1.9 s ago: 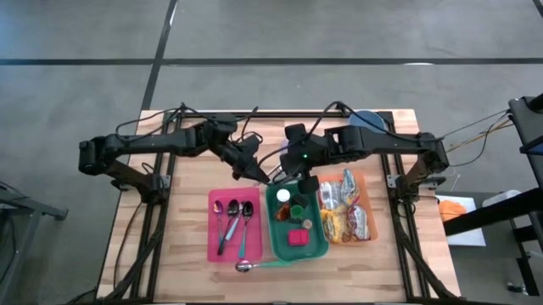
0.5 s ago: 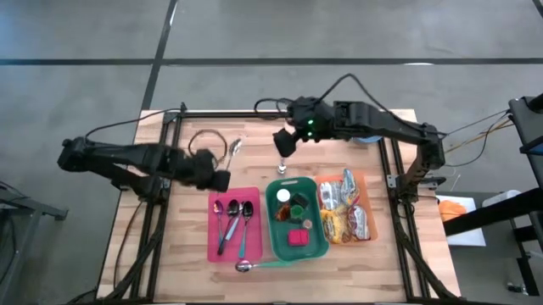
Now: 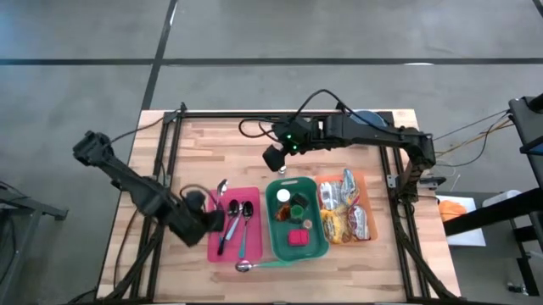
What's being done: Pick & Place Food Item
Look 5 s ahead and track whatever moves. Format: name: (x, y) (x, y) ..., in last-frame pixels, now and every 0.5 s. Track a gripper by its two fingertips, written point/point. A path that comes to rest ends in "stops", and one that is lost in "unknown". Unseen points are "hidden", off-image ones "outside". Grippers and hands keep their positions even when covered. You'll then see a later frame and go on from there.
pink tray: (235, 225) (235, 225) (235, 225) (234, 225) (232, 225) (230, 225) (230, 225) (230, 225) (230, 220) (231, 211) (231, 204)
silver spoon with pale handle: (217, 200) (224, 213) (230, 219) (231, 218) (231, 218) (232, 218) (233, 218) (233, 218) (234, 214) (234, 204) (235, 197)
small gray-handled spoon: (220, 221) (220, 221) (220, 221) (219, 221) (217, 221) (215, 221) (215, 221) (215, 222) (216, 219) (216, 211) (216, 204)
black-handled spoon: (227, 226) (227, 226) (227, 226) (225, 224) (223, 221) (222, 219) (222, 219) (222, 219) (222, 216) (223, 207) (223, 200)
light-blue-handled utensil: (235, 221) (235, 221) (235, 221) (234, 221) (231, 221) (229, 222) (229, 222) (229, 222) (229, 219) (229, 211) (229, 205)
teal-handled dark spoon: (245, 228) (245, 228) (245, 228) (245, 228) (242, 228) (240, 230) (240, 230) (240, 230) (240, 226) (241, 214) (242, 202)
robot's left gripper: (215, 225)/(215, 225) (220, 237)/(220, 237) (227, 240)/(227, 240) (226, 239)/(226, 239) (225, 237)/(226, 238) (222, 233)/(231, 237) (249, 246)/(252, 259) (247, 272)/(245, 284) (237, 264)/(237, 267) (242, 246)/(242, 248) (255, 254)/(254, 261)
robot's right gripper: (266, 152)/(278, 141) (264, 169)/(276, 157) (266, 200)/(276, 184) (272, 222)/(279, 202) (272, 223)/(280, 205) (277, 225)/(285, 206) (279, 225)/(287, 205) (284, 232)/(291, 212) (285, 236)/(293, 217) (286, 237)/(293, 218) (290, 238)/(298, 219)

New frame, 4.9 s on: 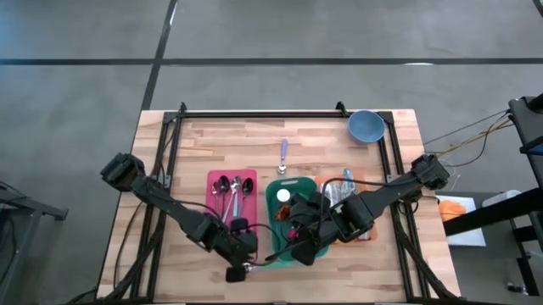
robot's left gripper: (252, 254)/(252, 258) (258, 256)/(257, 269) (258, 264)/(258, 274) (257, 263)/(256, 272) (255, 262)/(254, 272) (254, 266)/(253, 271) (251, 270)/(251, 270) (250, 271)/(250, 272) (250, 268)/(249, 274) (250, 266)/(249, 270) (249, 268)/(249, 268)
robot's right gripper: (290, 239)/(297, 219) (293, 232)/(302, 213) (297, 224)/(307, 205) (300, 229)/(309, 210) (301, 231)/(310, 212) (302, 233)/(310, 213) (302, 233)/(310, 214) (303, 235)/(311, 215) (306, 236)/(314, 216) stops

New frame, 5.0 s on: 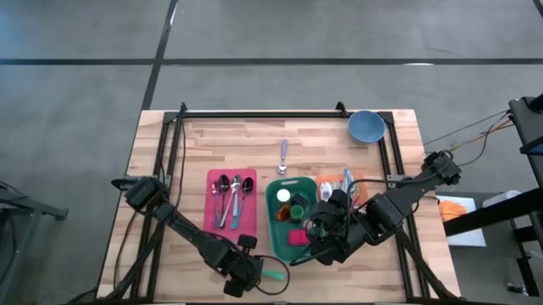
green-handled spoon: (258, 271) (255, 269) (250, 256) (243, 235) (236, 214) (235, 209) (235, 208) (236, 208) (238, 209) stops
robot's left gripper: (249, 268)/(249, 268) (248, 269)/(248, 269) (232, 242)/(232, 242) (222, 208)/(222, 208) (228, 203)/(228, 203) (233, 198)/(233, 198) (235, 199)/(235, 199) (237, 202)/(237, 202) (239, 201)/(235, 202) (244, 199)/(231, 203) (246, 195)/(231, 203)

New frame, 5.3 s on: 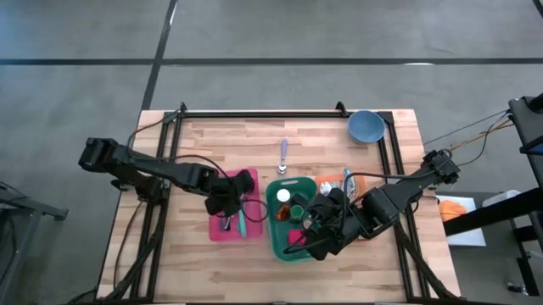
lavender-handled spoon: (283, 157) (283, 157) (283, 157) (283, 157) (283, 157) (282, 157) (280, 155) (276, 152) (273, 152) stops
robot's left gripper: (250, 191)/(236, 202) (254, 172)/(253, 193) (268, 150)/(277, 160) (273, 151)/(283, 157) (277, 154)/(288, 160) (273, 159)/(284, 163) (275, 157)/(281, 159) (269, 159)/(274, 161) (269, 162)/(269, 162) (270, 161)/(270, 161) (270, 157)/(270, 157)
robot's right gripper: (302, 232)/(312, 214) (302, 230)/(311, 211) (300, 217)/(309, 199) (312, 194)/(324, 179) (313, 191)/(325, 176) (313, 192)/(325, 177) (315, 197)/(326, 183) (317, 203)/(328, 187) stops

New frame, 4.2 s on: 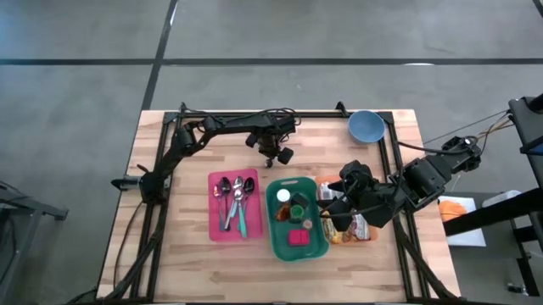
lavender-handled spoon: (272, 152) (272, 152) (271, 152) (271, 152) (259, 154) (248, 157) (238, 164) (235, 186) (232, 207) (231, 214) (229, 216)
robot's left gripper: (269, 162)/(269, 162) (270, 159)/(270, 159) (270, 157)/(270, 157) (270, 154)/(270, 154) (262, 144)/(262, 144) (241, 143)/(241, 143) (223, 168)/(223, 168) (224, 194)/(224, 194) (232, 195)/(232, 195) (229, 199)/(229, 199) (225, 201)/(225, 201)

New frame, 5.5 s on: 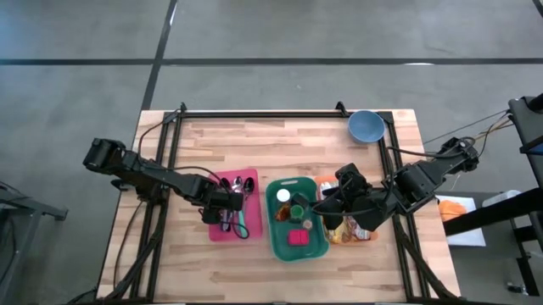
robot's left gripper: (225, 202)/(225, 202) (235, 205)/(234, 205) (241, 203)/(232, 205) (245, 184)/(234, 196) (228, 158)/(228, 180) (202, 150)/(207, 166) (203, 164)/(204, 179) (205, 174)/(202, 189) (207, 181)/(203, 197) (214, 196)/(205, 211) (215, 195)/(207, 212)
robot's right gripper: (310, 204)/(322, 194) (310, 205)/(322, 195) (310, 206)/(322, 195) (315, 204)/(322, 184) (366, 149)/(369, 123) (387, 131)/(391, 108) (376, 148)/(379, 131) (377, 177)/(369, 158) (382, 198)/(369, 180) (375, 212)/(360, 196) (369, 221)/(354, 205)

